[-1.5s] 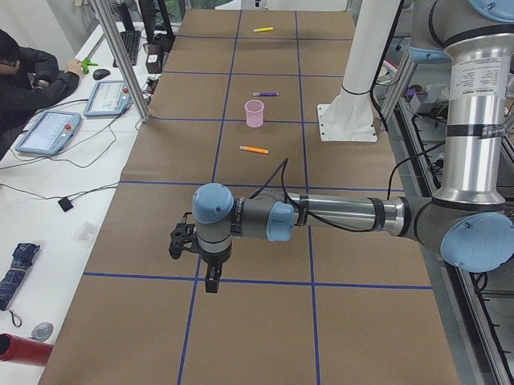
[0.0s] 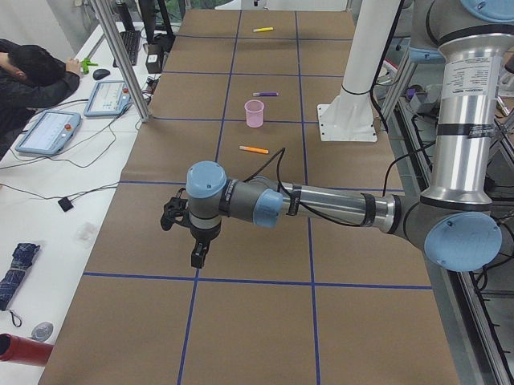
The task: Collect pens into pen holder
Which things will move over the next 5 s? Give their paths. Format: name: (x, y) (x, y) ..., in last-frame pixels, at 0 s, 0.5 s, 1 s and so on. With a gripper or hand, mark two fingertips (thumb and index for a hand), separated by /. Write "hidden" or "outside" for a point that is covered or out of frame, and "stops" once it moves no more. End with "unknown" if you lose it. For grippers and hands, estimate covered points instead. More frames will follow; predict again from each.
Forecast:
robot's left gripper: (201, 268)/(210, 241) (197, 229)/(210, 207) (212, 219)/(222, 198) (227, 214)/(238, 197) (238, 216)/(247, 200) (243, 220)/(252, 205) (245, 220)/(252, 208) (246, 220)/(252, 208) (247, 219)/(252, 209) (248, 221)/(253, 212) (249, 219)/(252, 214)

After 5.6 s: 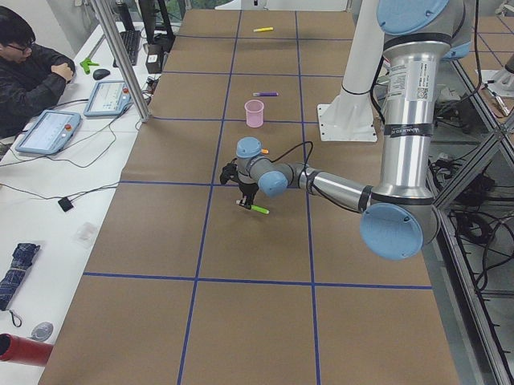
green pen: (253, 207) (245, 197) (237, 186) (223, 158) (214, 143) stops
hand on the left: (63, 65)/(71, 71) (63, 72)/(71, 77) (63, 79)/(71, 83) stops
hand on the right: (67, 67)/(72, 75) (67, 75)/(72, 81) (67, 81)/(72, 87) stops
robot's left gripper: (249, 210)/(251, 207) (240, 195)/(241, 192) (226, 174)/(228, 171) (214, 151)/(216, 148) (210, 144)/(211, 141) stops
robot's right gripper: (256, 8)/(258, 2) (253, 6)/(254, 0) (255, 13)/(256, 8) (257, 20)/(256, 15) (260, 26)/(258, 21) (261, 30)/(259, 24) (260, 31)/(258, 26) (260, 32)/(258, 28) stops

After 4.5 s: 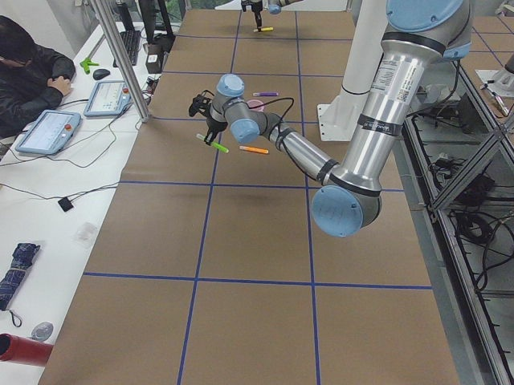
green pen: (212, 144) (212, 144) (212, 144) (211, 136) (210, 122) (211, 108) (227, 101) (240, 95) (243, 99) (246, 102) (249, 106)
yellow pen: (263, 30) (263, 30) (263, 30) (261, 29) (257, 28) (253, 27) (246, 25) (240, 23) (238, 22) (235, 20) (231, 18)
robot's left gripper: (209, 145)/(210, 142) (209, 145)/(210, 142) (208, 144)/(210, 141) (208, 144)/(210, 142) (203, 134)/(205, 132) (206, 110)/(208, 107) (228, 98)/(230, 95) (238, 93)/(240, 90) (241, 95)/(243, 92) (242, 100)/(244, 97) (245, 102)/(249, 96)
robot's right gripper: (260, 34)/(259, 31) (261, 34)/(260, 31) (261, 34)/(260, 32) (261, 34)/(261, 33) (258, 33)/(258, 32) (251, 31)/(251, 30) (242, 28)/(242, 27) (238, 27)/(237, 26) (235, 25)/(235, 25) (233, 24)/(233, 23) (231, 22)/(230, 21)

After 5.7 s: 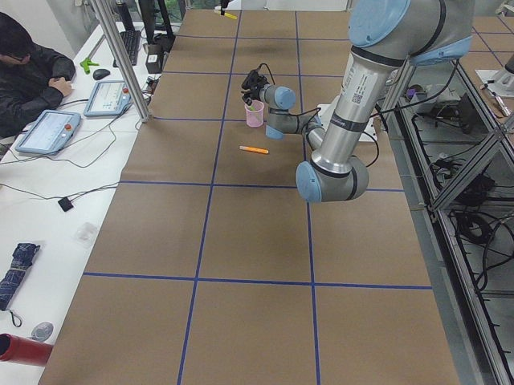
yellow pen: (226, 14) (224, 22) (222, 30) (220, 38) (223, 45) (227, 52) stops
hand on the right: (67, 82)/(71, 88) (67, 83)/(68, 90) (67, 85)/(65, 92) stops
robot's left gripper: (241, 93)/(246, 84) (237, 100)/(242, 88) (243, 113)/(247, 102) (245, 128)/(249, 118) (244, 142)/(247, 132) (242, 148)/(246, 138) (242, 150)/(245, 141) (244, 152)/(247, 143) (247, 152)/(249, 145) stops
robot's right gripper: (222, 16)/(221, 16) (217, 11)/(216, 11) (213, 20)/(212, 19) (217, 38)/(216, 37) (223, 51)/(222, 51) (225, 55)/(223, 55) stops

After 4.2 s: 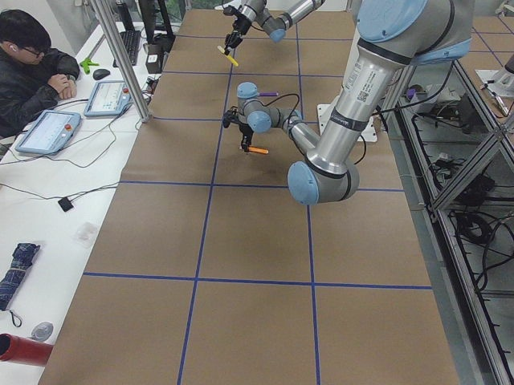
orange pen: (254, 149) (254, 149) (254, 149) (253, 146) (246, 136) (239, 125) (235, 121) (233, 120) (233, 121) (233, 120) (228, 111)
yellow pen: (228, 55) (228, 55) (228, 55) (229, 57) (231, 61) (233, 66) hidden hidden hidden hidden hidden
robot's left gripper: (247, 152)/(250, 145) (247, 152)/(250, 146) (248, 152)/(250, 147) (250, 150)/(251, 148) (248, 139)/(249, 136) (235, 126)/(236, 123) (228, 121)/(229, 118) (227, 122)/(228, 119) (227, 122)/(228, 119) (227, 122)/(228, 119) (223, 113)/(225, 110)
robot's right gripper: (225, 56)/(224, 56) (225, 56)/(224, 56) (225, 56)/(224, 56) (225, 56)/(224, 55) (226, 55)/(224, 55) (229, 62)/(227, 61) (240, 77)/(238, 77) (246, 90)/(244, 90) (248, 97)/(246, 96) (250, 98)/(245, 96) (252, 90)/(243, 88)

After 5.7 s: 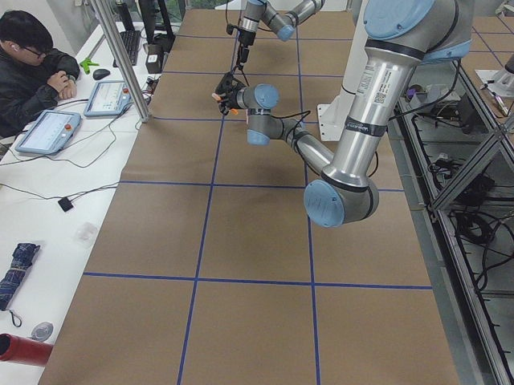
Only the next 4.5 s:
orange pen: (225, 104) (235, 95) (243, 92) (244, 92) (245, 93) stops
robot's left gripper: (218, 103)/(220, 100) (230, 93)/(232, 90) (240, 89)/(242, 86) (241, 87)/(243, 84) (241, 90)/(243, 87) stops
robot's right gripper: (241, 72)/(238, 68) (240, 66)/(241, 59) (245, 74)/(247, 66) (249, 83)/(251, 75) (252, 88)/(254, 79) (256, 91)/(257, 82) (257, 93)/(259, 84) (258, 95)/(259, 86) (259, 96)/(261, 88) (260, 97)/(261, 91)

